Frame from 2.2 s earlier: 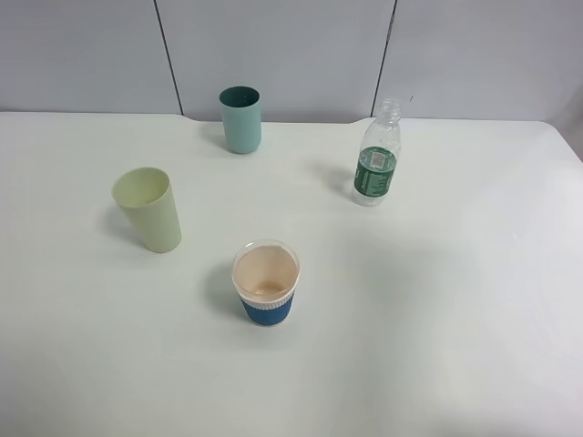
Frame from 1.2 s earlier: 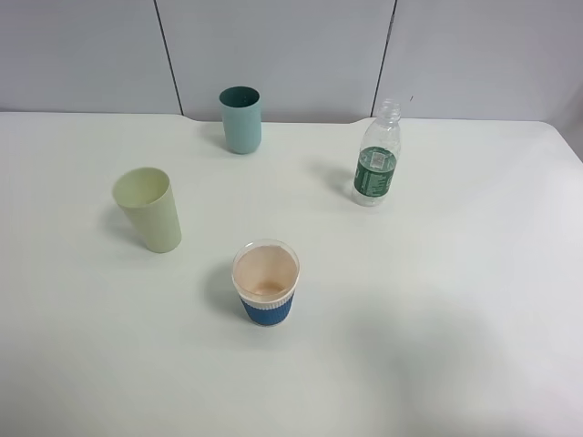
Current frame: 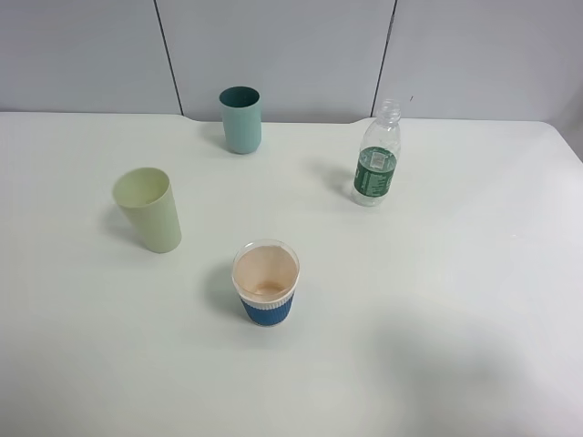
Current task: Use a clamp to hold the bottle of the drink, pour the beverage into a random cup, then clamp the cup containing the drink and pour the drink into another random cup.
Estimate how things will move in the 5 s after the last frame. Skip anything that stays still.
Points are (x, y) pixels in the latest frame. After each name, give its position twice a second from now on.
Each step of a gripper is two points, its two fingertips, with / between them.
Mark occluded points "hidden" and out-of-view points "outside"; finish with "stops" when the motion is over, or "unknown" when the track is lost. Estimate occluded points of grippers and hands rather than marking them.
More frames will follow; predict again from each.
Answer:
black robot gripper: outside outside outside outside outside outside outside outside (10, 265)/(0, 257) (40, 277)/(13, 251) (74, 283)/(38, 251)

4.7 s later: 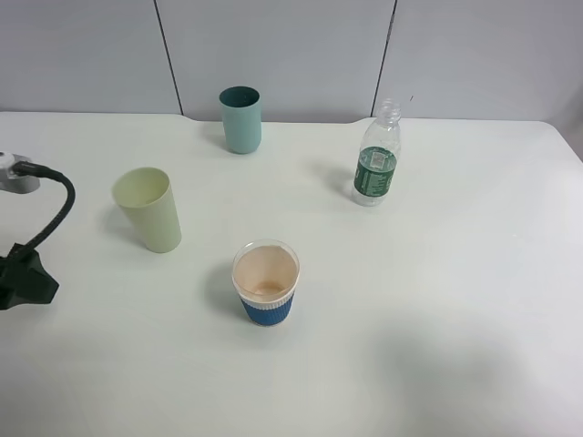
black robot gripper: (57, 285)/(20, 248) (84, 282)/(48, 253) (110, 278)/(77, 259) (128, 264)/(95, 252) (153, 258)/(96, 242) (162, 237)/(101, 217) (172, 232)/(110, 209) (182, 233)/(120, 207) (186, 232)/(127, 206) (181, 229)/(131, 208) (175, 222)/(131, 205)

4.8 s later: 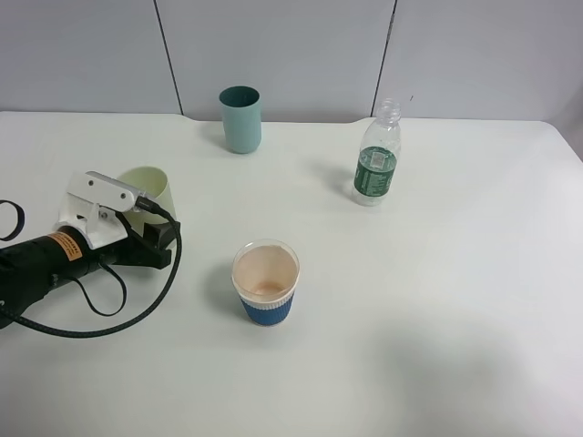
pale green cup: (148, 208) (140, 196) (132, 184) (123, 172) (113, 169) (84, 166) (60, 158) (67, 142) (84, 144) (124, 157) (165, 171)
black robot gripper: (178, 227)/(134, 209) (171, 215)/(126, 200) (164, 203)/(118, 190) (157, 192)/(111, 180) (148, 189)/(101, 178) (122, 186)/(74, 177) (104, 181)/(53, 173) (103, 162)/(50, 155) (117, 164)/(65, 150) (147, 192)/(97, 155) (173, 222)/(125, 162)

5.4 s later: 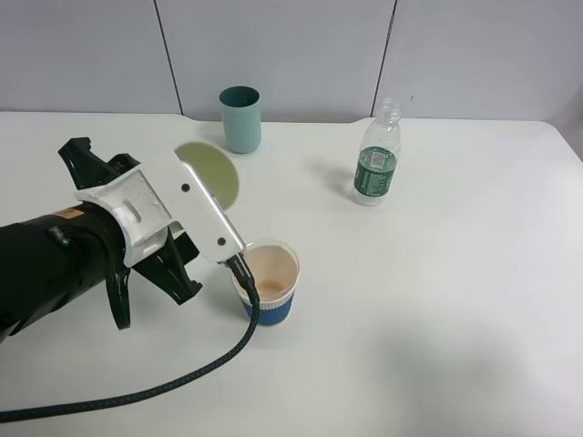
pale green cup: (193, 188) (203, 196) (209, 203) (212, 204) (211, 196) (211, 190) (212, 184) (210, 180) (206, 174) (209, 170) (215, 167)
black robot gripper: (194, 246)/(137, 166) (195, 257)/(150, 168) (201, 260)/(172, 177) (203, 257)/(184, 177) (199, 245)/(183, 167) (197, 234)/(184, 157) (195, 222)/(185, 148) (190, 216)/(183, 143) (184, 207)/(179, 136) (182, 201)/(182, 130) (182, 194)/(190, 124)

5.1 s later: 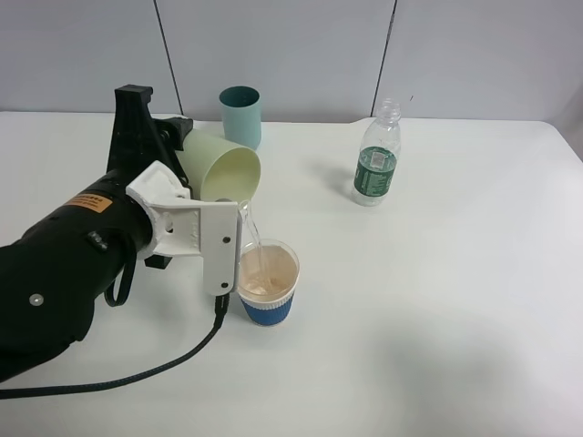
pale green cup: (217, 167) (220, 165) (223, 163) (225, 161) (227, 158) (221, 157) (184, 134) (105, 90) (56, 104) (97, 153) (107, 175)
black robot gripper: (182, 192)/(191, 123) (182, 187)/(197, 118) (182, 181)/(204, 114) (183, 175)/(211, 110) (186, 172)/(212, 108) (196, 190)/(184, 115) (188, 175)/(141, 112) (146, 122)/(79, 101) (100, 125)/(46, 111) (133, 171)/(85, 159) (140, 193)/(95, 178)

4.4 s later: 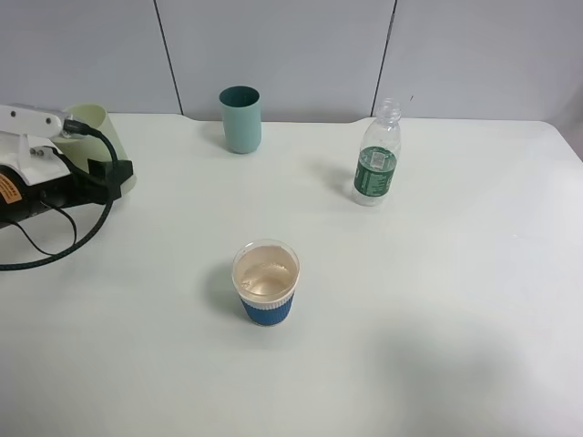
pale green cup: (95, 148) (105, 171) (113, 188) stops
black robot gripper: (131, 167)/(83, 155) (139, 189)/(93, 174) (145, 206)/(100, 188) (146, 205)/(98, 188) (150, 203)/(86, 187) (101, 192)/(40, 181) (43, 146)/(2, 139) outside outside outside outside

